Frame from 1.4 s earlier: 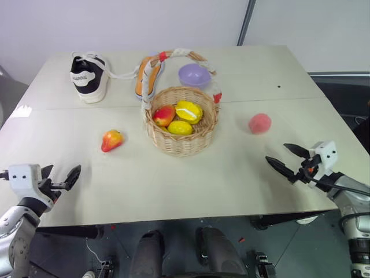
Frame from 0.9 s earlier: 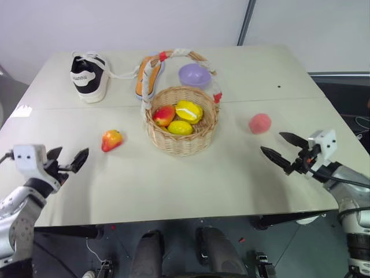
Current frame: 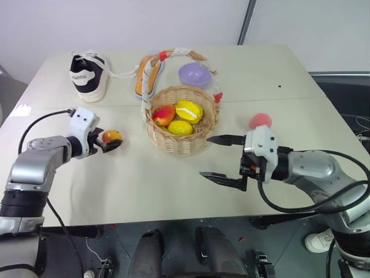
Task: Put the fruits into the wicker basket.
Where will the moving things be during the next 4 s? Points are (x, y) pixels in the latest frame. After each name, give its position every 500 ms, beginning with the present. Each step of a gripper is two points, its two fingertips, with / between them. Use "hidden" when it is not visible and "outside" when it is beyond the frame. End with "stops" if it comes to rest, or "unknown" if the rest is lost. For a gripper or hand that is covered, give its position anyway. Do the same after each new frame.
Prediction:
red-yellow pear-shaped fruit: (112, 140) (134, 128) (169, 110) (182, 118) (194, 126) (200, 130) (202, 129) (198, 128) (207, 122)
pink peach: (260, 123) (260, 123) (260, 123) (261, 119) (262, 115) (217, 110) (188, 124) (188, 129) (197, 121)
wicker basket: (182, 115) (182, 115) (182, 115) (182, 115) (182, 115) (182, 115) (182, 115) (182, 115) (194, 107)
left gripper: (106, 130)/(123, 141) (129, 120)/(146, 133) (166, 102)/(183, 117) (166, 110)/(182, 128) (167, 117)/(181, 139) (151, 127)/(166, 148) (143, 130)/(159, 150) (151, 128)/(167, 149) (156, 130)/(172, 150)
right gripper: (199, 173)/(206, 139) (208, 160)/(218, 130) (228, 136)/(244, 112) (238, 128)/(254, 109) (248, 120)/(263, 106) (208, 116)/(223, 102) (184, 118)/(202, 98) (202, 107)/(223, 95) (224, 96)/(234, 92)

